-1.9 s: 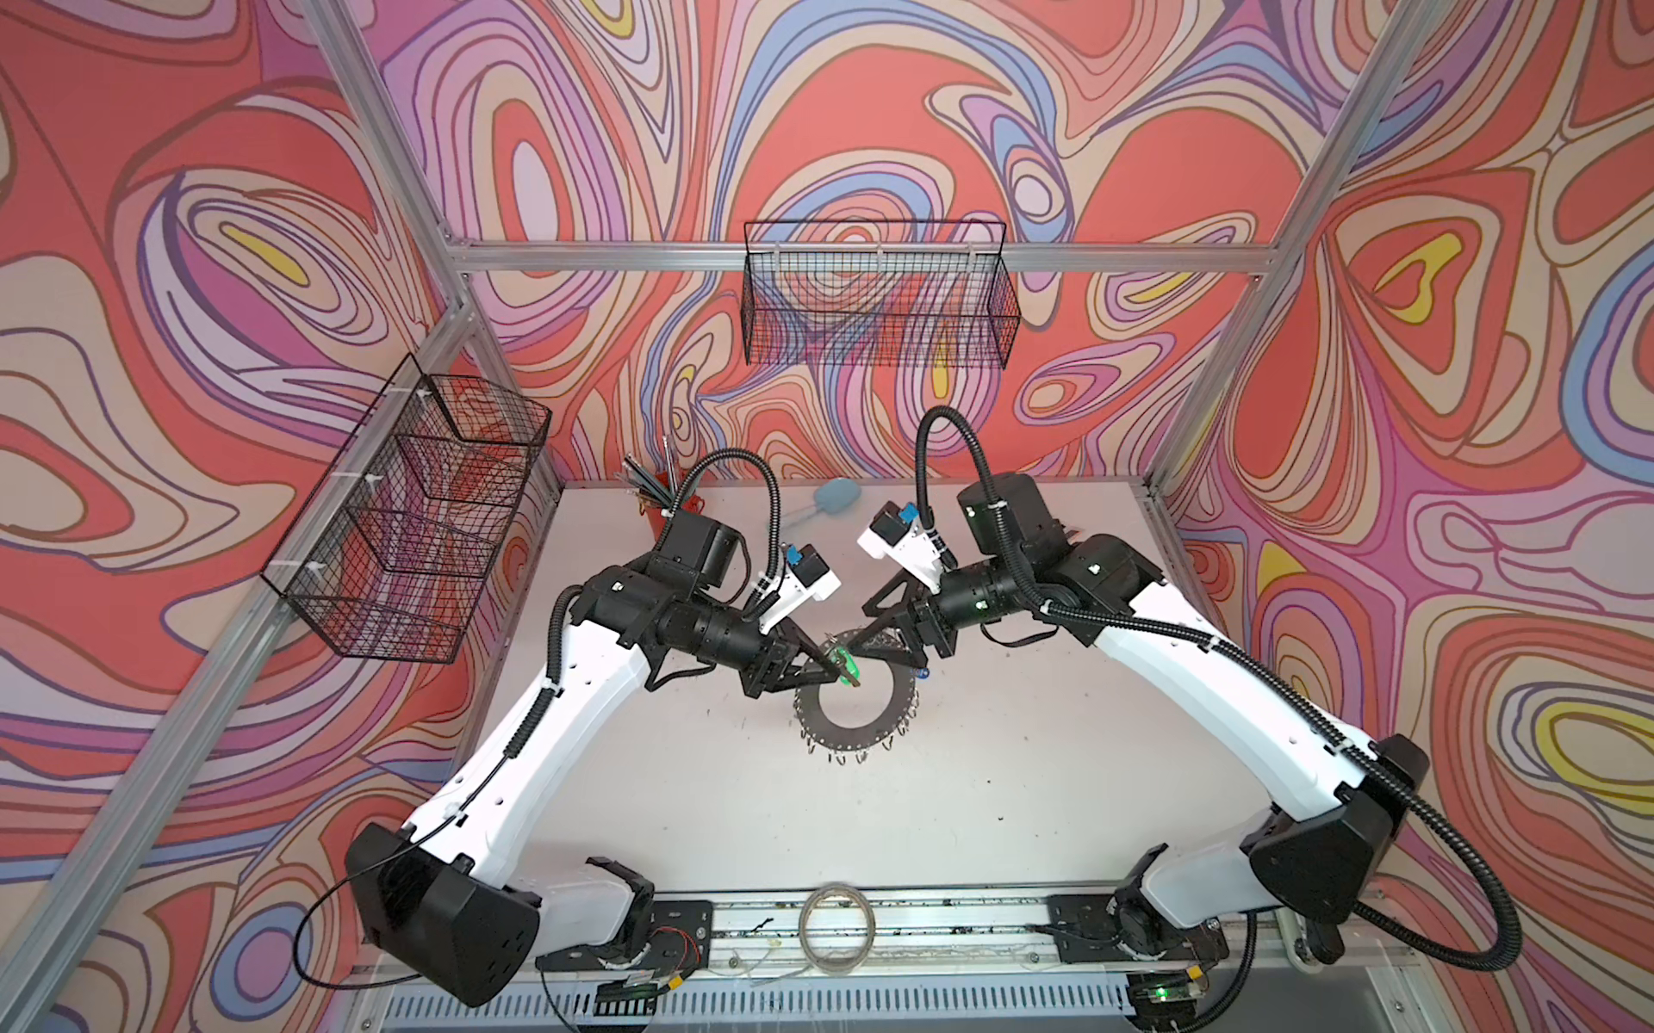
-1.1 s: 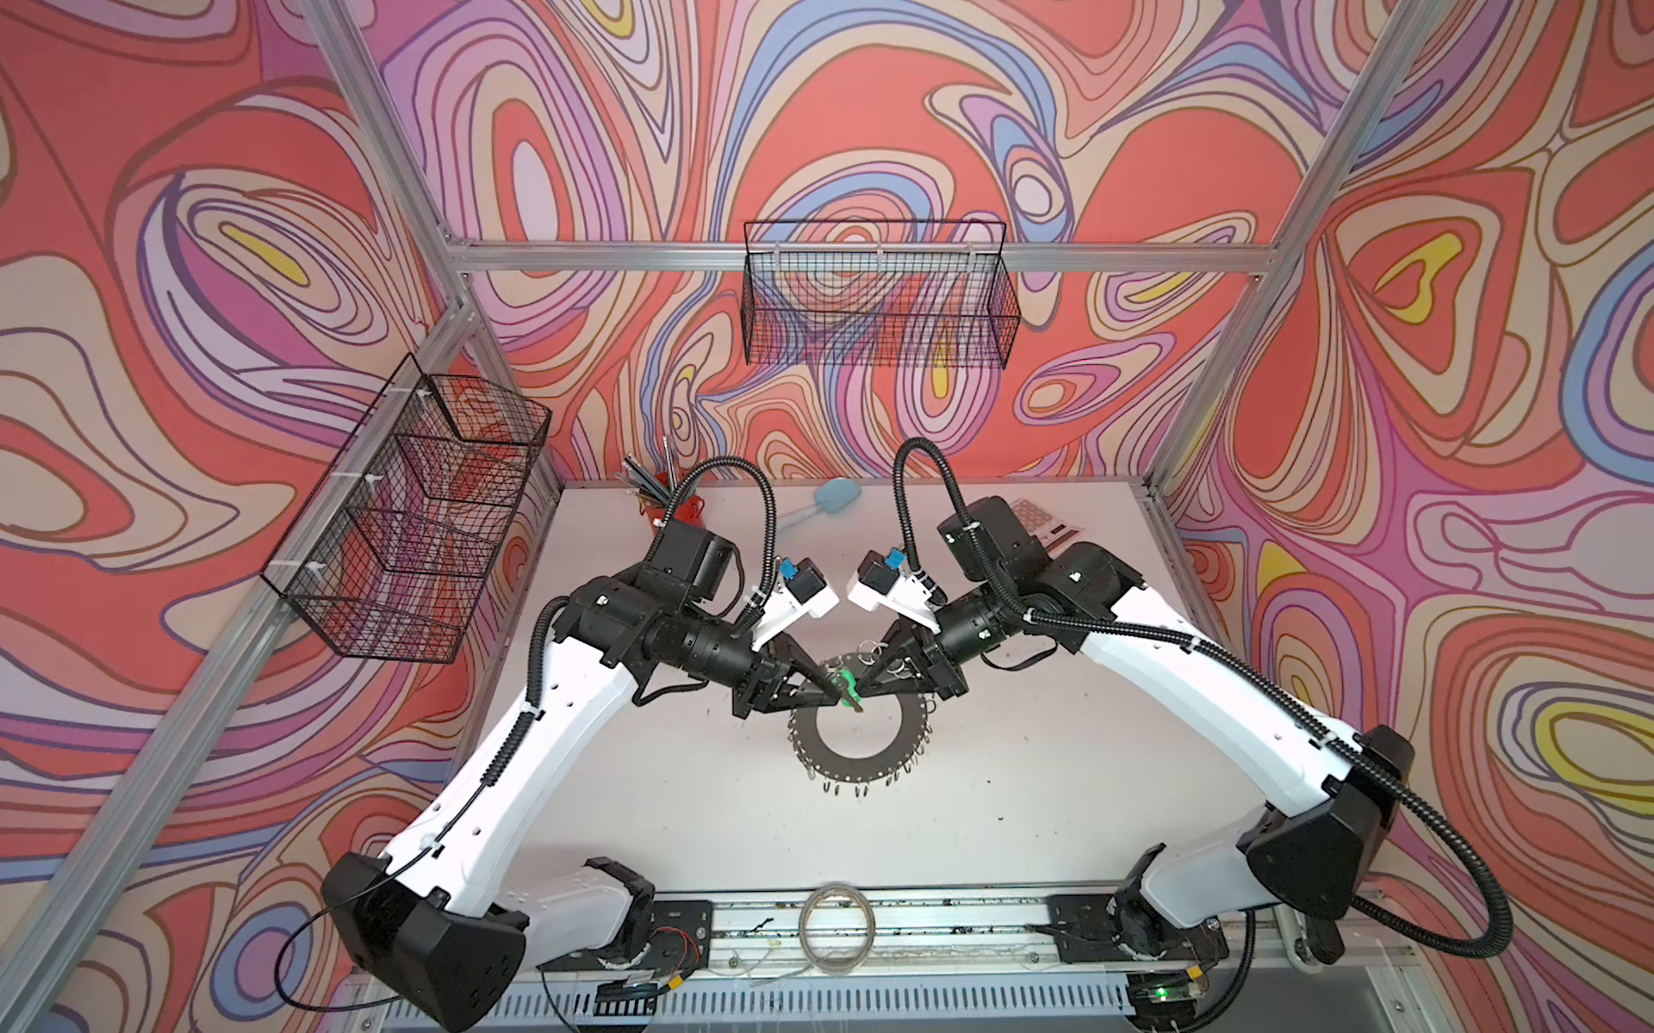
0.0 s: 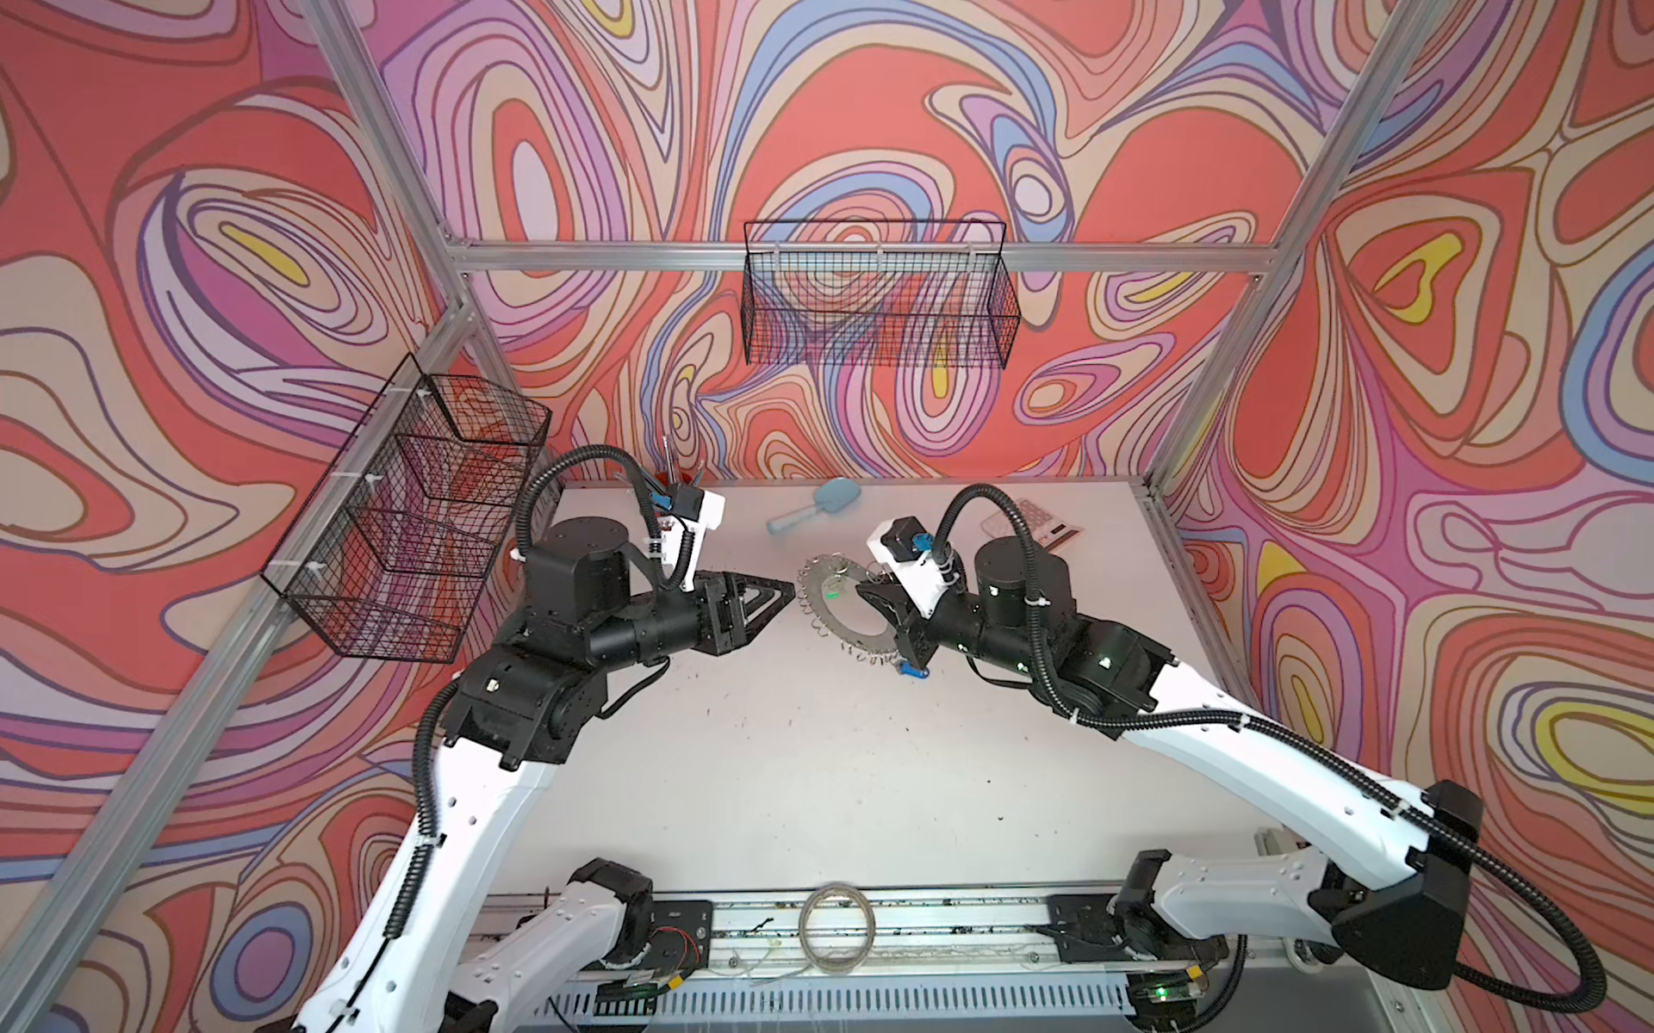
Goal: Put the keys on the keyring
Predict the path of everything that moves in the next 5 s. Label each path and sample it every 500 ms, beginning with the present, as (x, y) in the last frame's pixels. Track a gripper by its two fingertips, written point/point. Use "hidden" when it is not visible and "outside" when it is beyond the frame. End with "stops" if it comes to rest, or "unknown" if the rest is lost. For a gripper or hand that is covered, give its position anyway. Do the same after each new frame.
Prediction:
robot's left gripper: (774, 589)/(792, 590) (799, 565)/(812, 561) (808, 562)/(819, 558) (812, 561)/(821, 557) (804, 570)/(814, 566) (809, 573)/(819, 568) (815, 569)/(821, 566) (819, 568)/(822, 566) (814, 557)/(814, 557) (831, 560)/(831, 560) (815, 547)/(815, 547)
robot's right gripper: (859, 589)/(860, 587) (850, 588)/(851, 586) (843, 589)/(845, 588) (840, 593)/(841, 591) (839, 596)/(840, 594) (838, 597)/(839, 596) (837, 597)/(839, 596) (837, 598)/(838, 597) (822, 614)/(846, 583) (814, 576)/(851, 531) (795, 597)/(831, 552)

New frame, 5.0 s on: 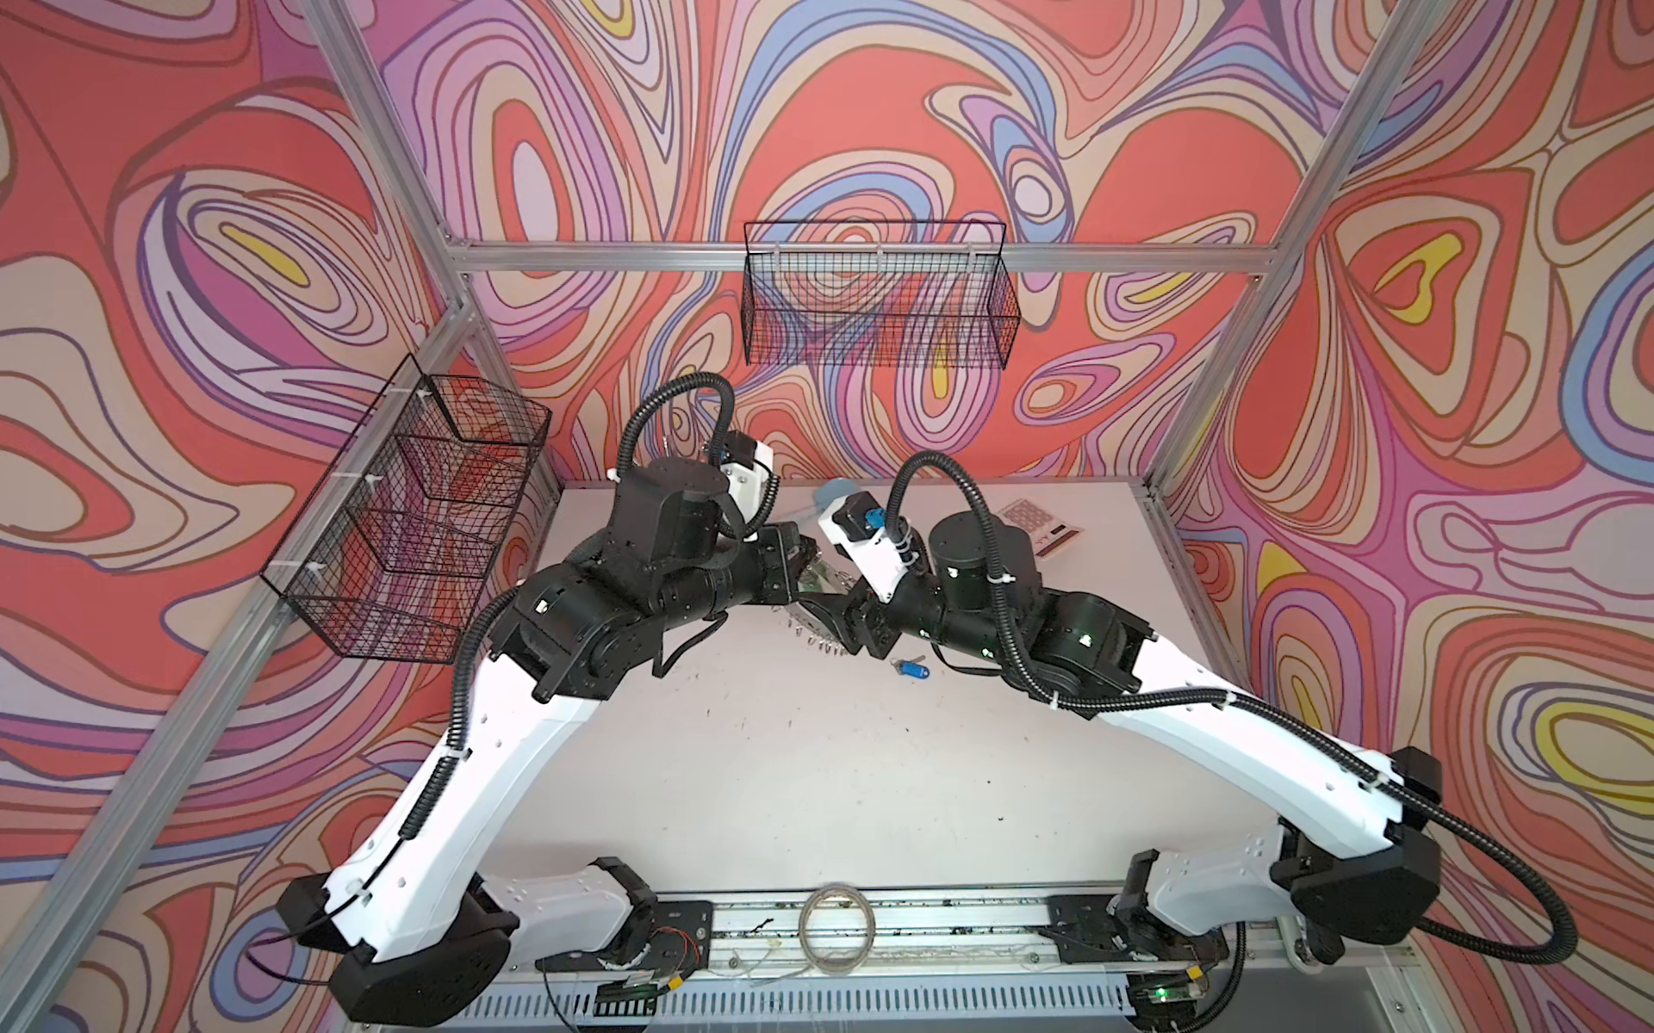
robot's left gripper: (814, 546)/(814, 546) (811, 559)/(811, 559) (813, 557)/(813, 557) (813, 560)/(813, 560) (820, 563)/(820, 563) (803, 565)/(827, 568) (809, 591)/(826, 594) (813, 576)/(827, 578) (815, 570)/(824, 571) (817, 564)/(817, 564) (802, 601)/(802, 601)
robot's right gripper: (799, 598)/(835, 553) (786, 586)/(818, 551) (804, 582)/(835, 552) (818, 578)/(831, 566) (824, 578)/(824, 578) (828, 584)/(828, 584) (827, 581)/(827, 581) (823, 576)/(823, 576) (822, 580)/(822, 579) (820, 576)/(820, 576) (809, 601)/(809, 601)

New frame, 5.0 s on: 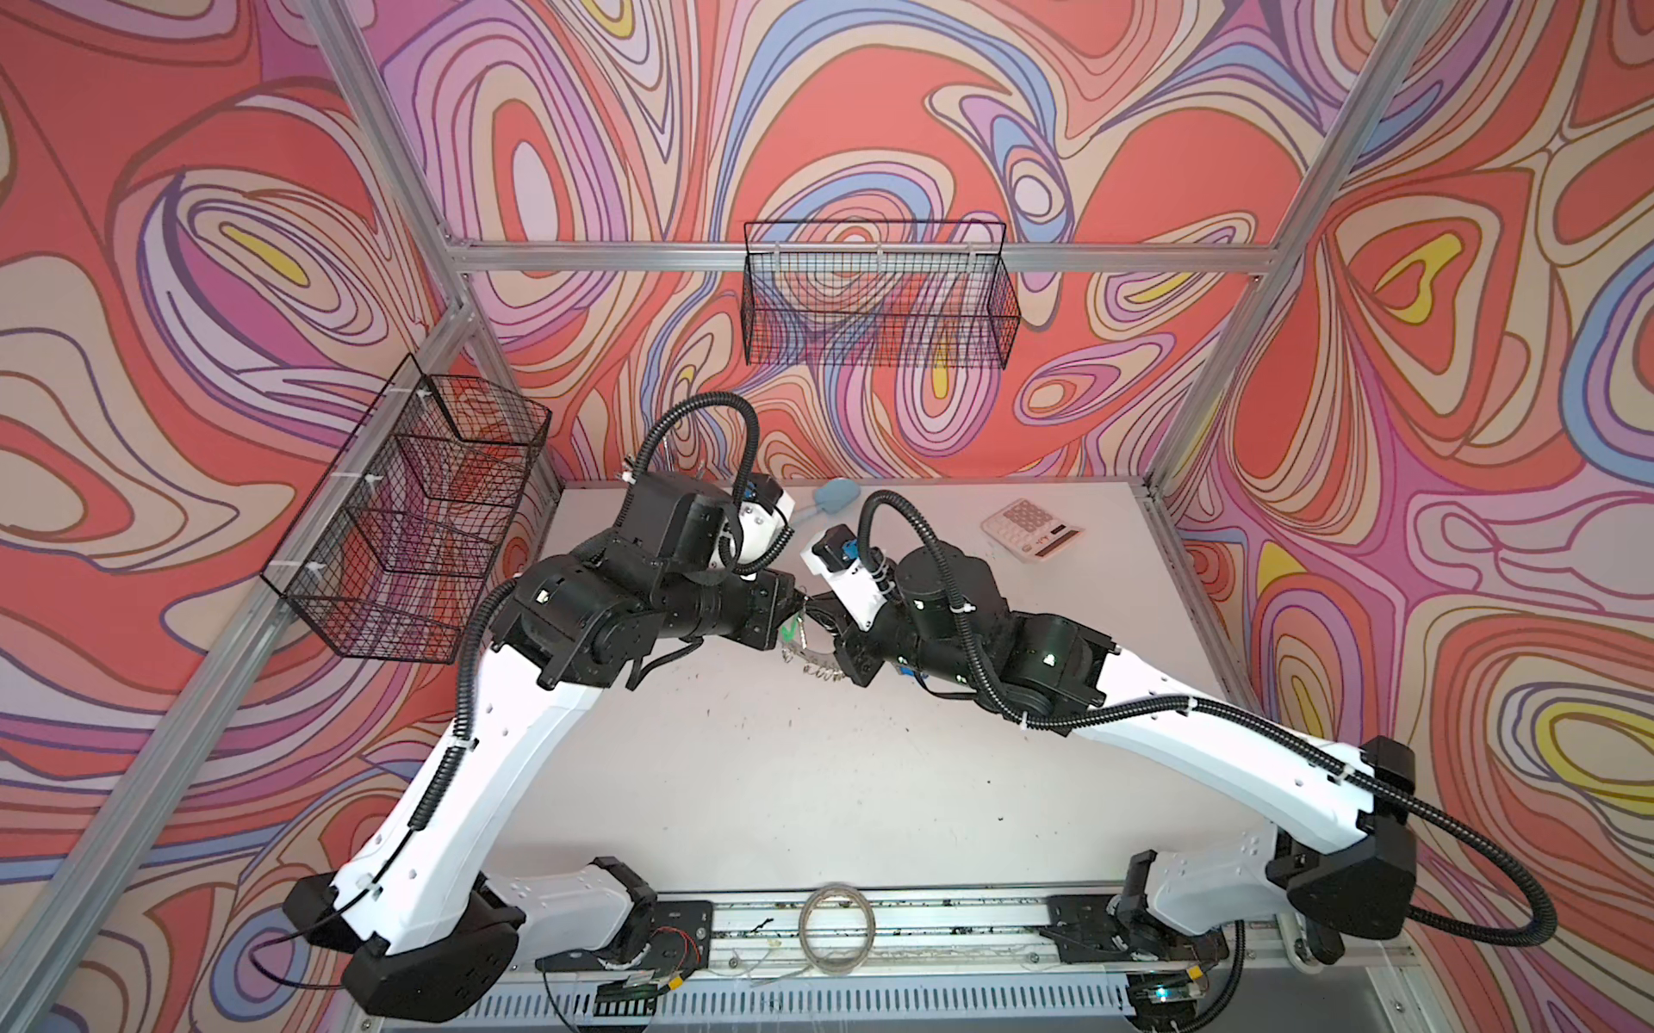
large flat metal keyring disc: (809, 628) (802, 653) (792, 661) (788, 648) (788, 648) (788, 646) (786, 640) (791, 637) (796, 633) (792, 633) (803, 622)
robot's left gripper: (801, 604)/(801, 604) (787, 626)/(791, 627) (743, 634)/(764, 634) (762, 607)/(778, 603) (786, 606)/(801, 601) (787, 600)/(796, 597) (785, 596)/(785, 596) (774, 605)/(774, 605) (792, 598)/(792, 598) stops
robot's right gripper: (809, 604)/(809, 604) (801, 634)/(801, 634) (797, 630)/(797, 630) (797, 615)/(797, 615) (796, 616)/(796, 616) (793, 617)/(793, 617) (792, 612)/(792, 612) (780, 634)/(809, 603) (792, 627)/(825, 583) (787, 612)/(813, 580) (807, 599)/(815, 590)

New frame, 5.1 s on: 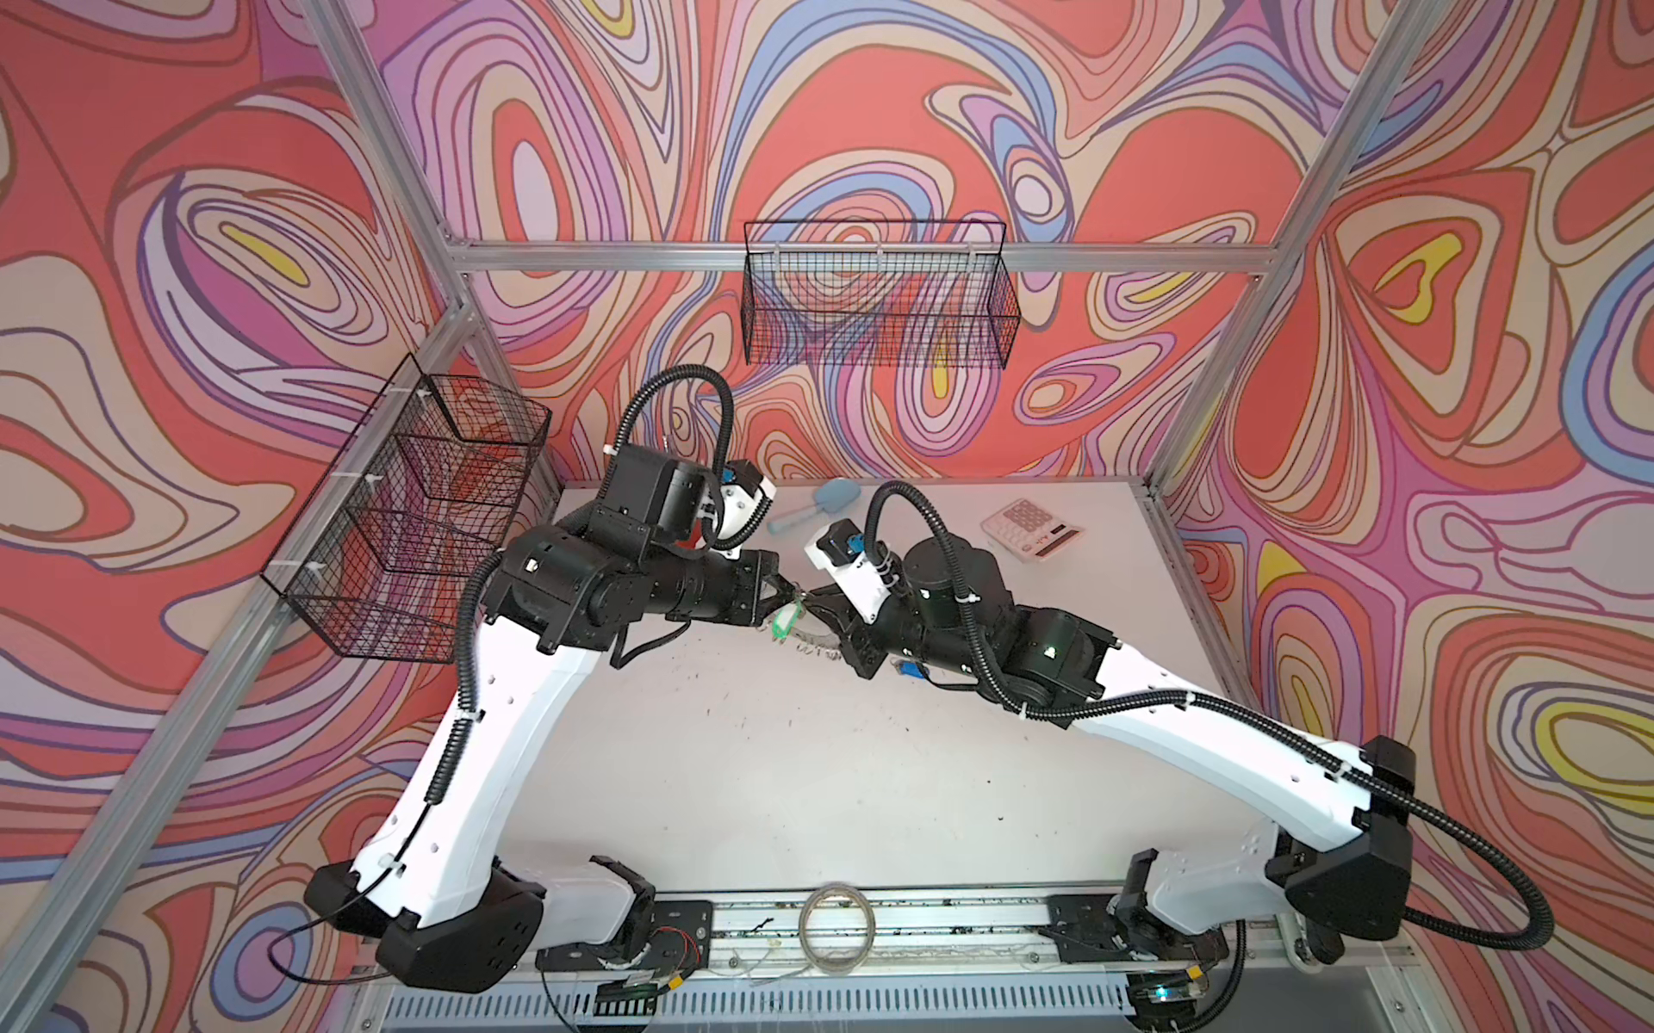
robot's left gripper: (792, 595)/(792, 595) (795, 607)/(795, 607) (787, 616)/(804, 618) (741, 599)/(764, 607) (774, 611)/(795, 629) (784, 598)/(805, 615) (783, 599)/(800, 612) (777, 593)/(794, 606) (788, 600)/(788, 600) (779, 591)/(782, 592) (780, 587)/(781, 587)

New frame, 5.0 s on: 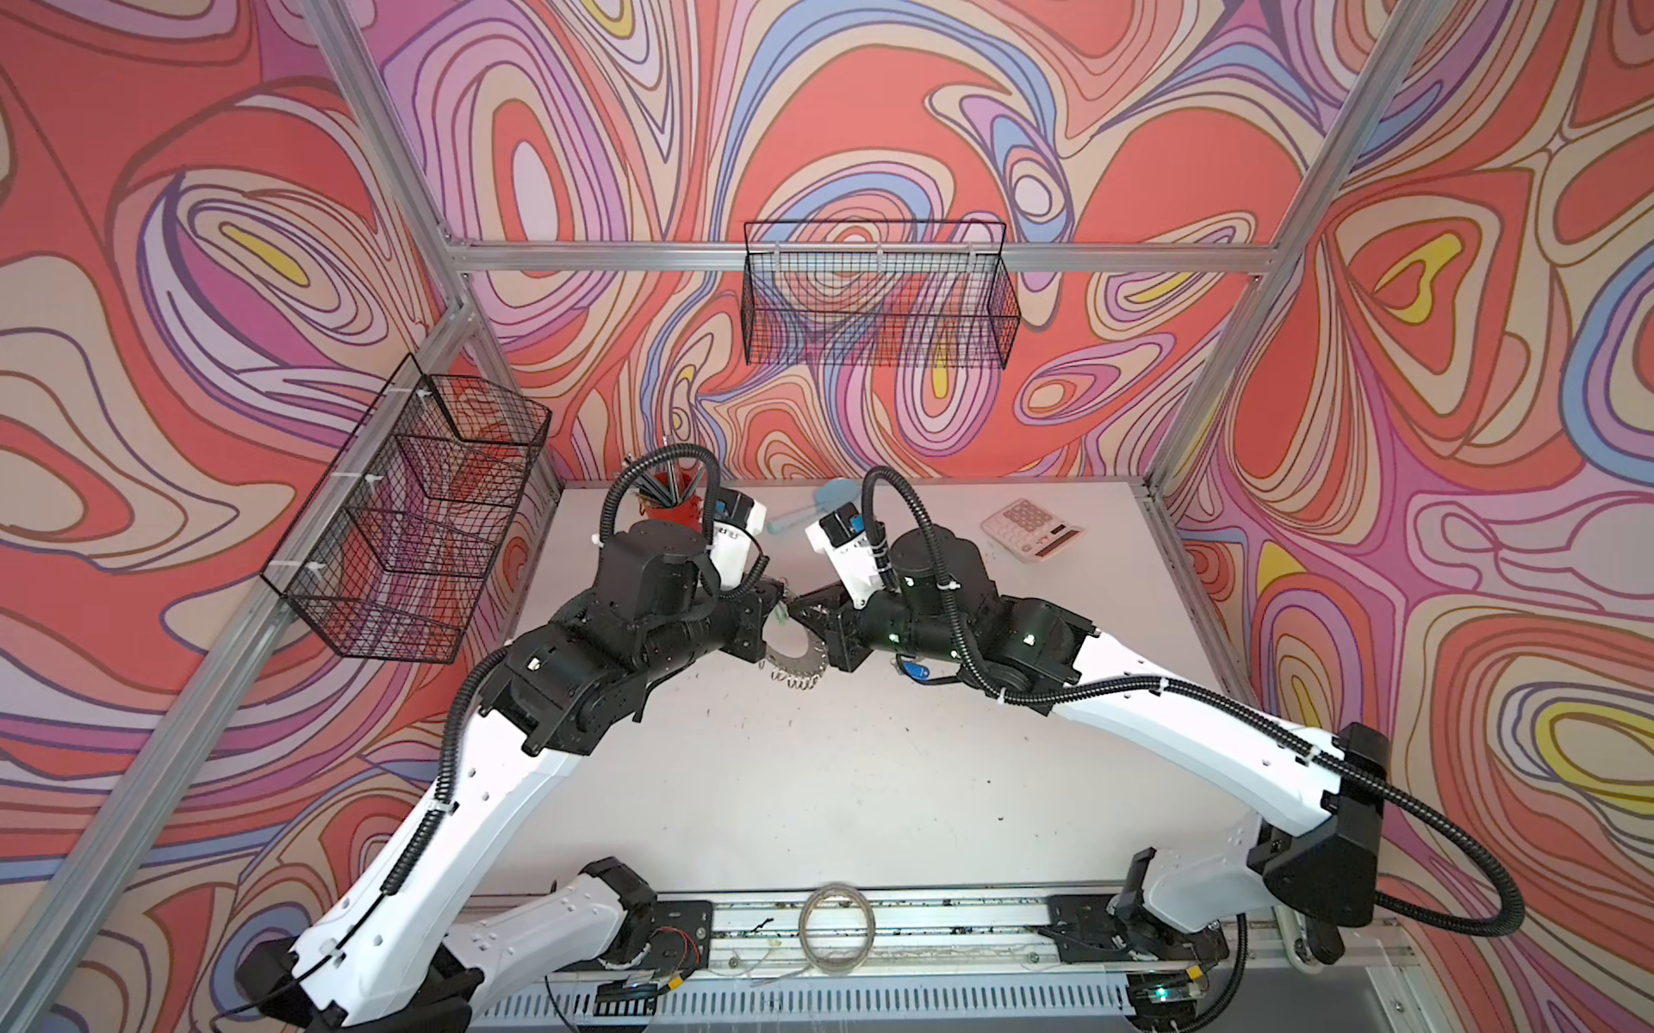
large flat metal keyring disc: (793, 643) (781, 617) (799, 635) (796, 632) (801, 628) (790, 646) (789, 644) (801, 618) (824, 561) stops
key with green tag: (778, 615) (770, 607) (775, 617) hidden hidden hidden hidden (776, 571) (824, 509) stops
robot's left gripper: (780, 587)/(781, 587) (788, 565)/(788, 565) (786, 575)/(786, 575) (780, 581)/(780, 581) (786, 590)/(786, 590) (774, 607)/(774, 607) (774, 607)/(774, 607) (755, 591)/(778, 596) (722, 618)/(756, 622) (775, 610)/(796, 611) (788, 576)/(795, 575)
robot's right gripper: (790, 608)/(790, 608) (775, 616)/(805, 588) (774, 599)/(801, 567) (780, 589)/(785, 583) (786, 597)/(787, 596) (778, 617)/(778, 616) (777, 618)/(777, 618) (784, 608)/(784, 608) (843, 523)/(843, 523) stops

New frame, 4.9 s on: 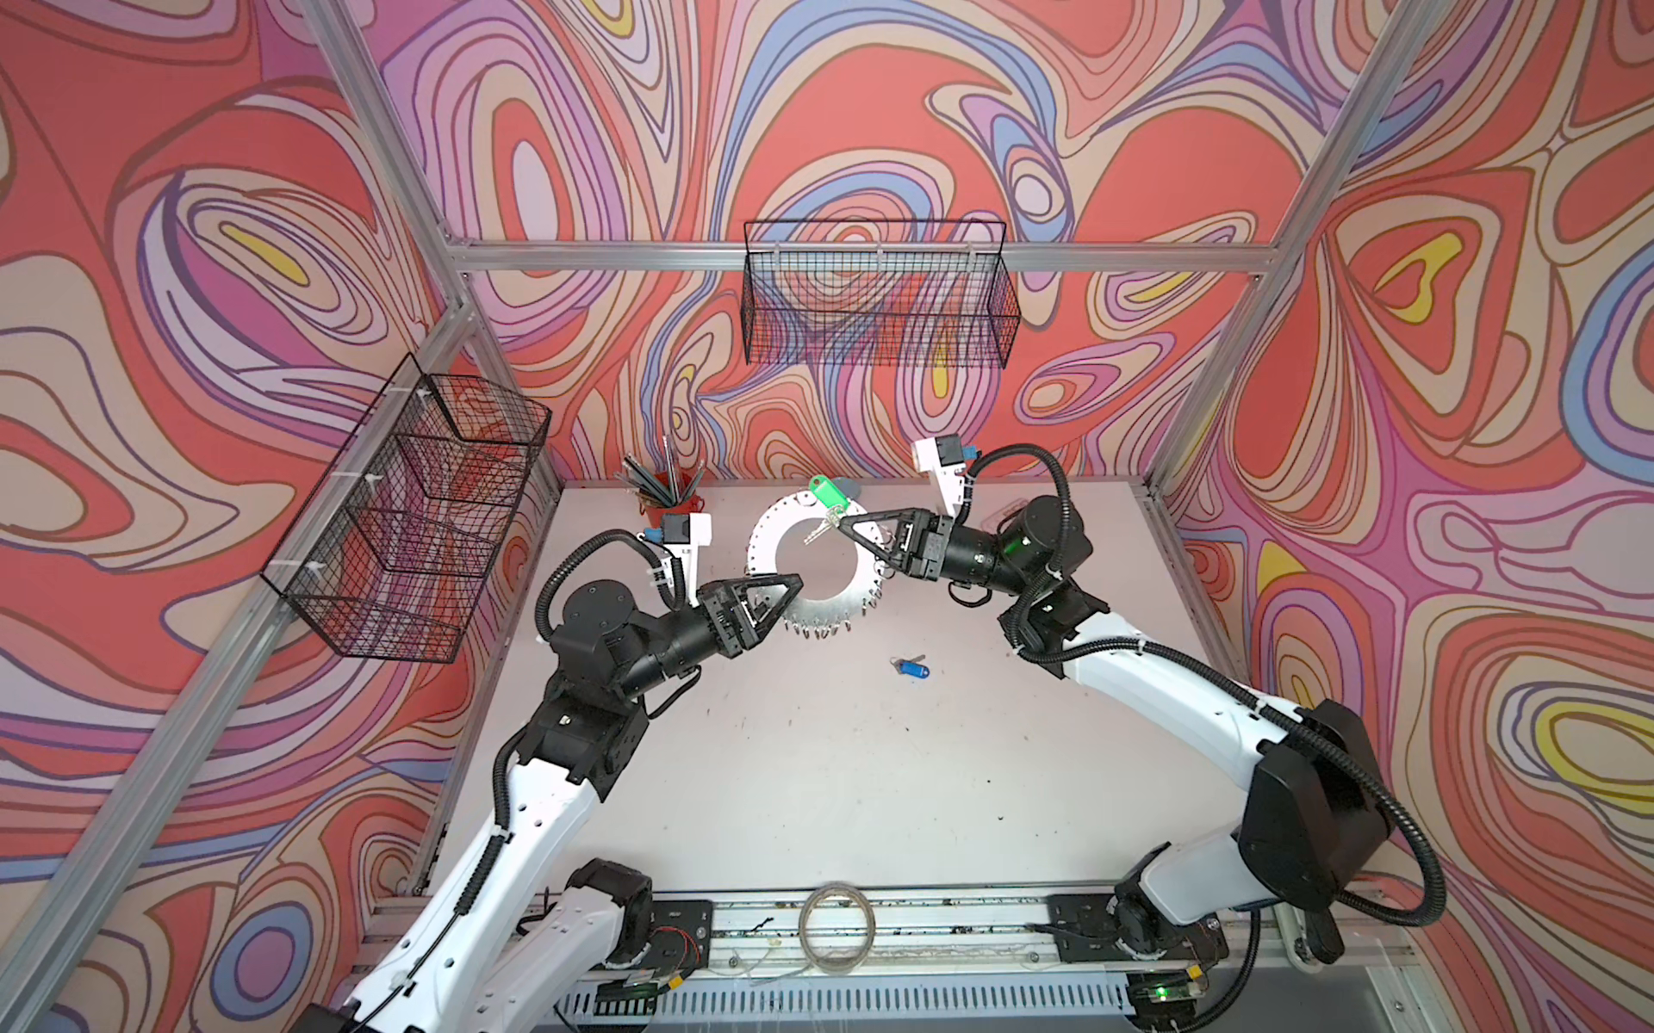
key with green tag: (827, 501) (834, 519) (842, 545) (844, 558) (844, 558) (843, 558) (837, 566) (837, 573) (835, 576) (835, 573) (813, 563)
robot's right gripper: (841, 524)/(841, 524) (843, 526)/(843, 526) (868, 518)/(869, 517) (889, 546)/(902, 535) (859, 572)/(864, 564) (859, 566)/(859, 565) (856, 572)/(855, 571) (854, 574)/(853, 570) (900, 549)/(907, 543) (916, 592)/(932, 588) (896, 651)/(911, 645)

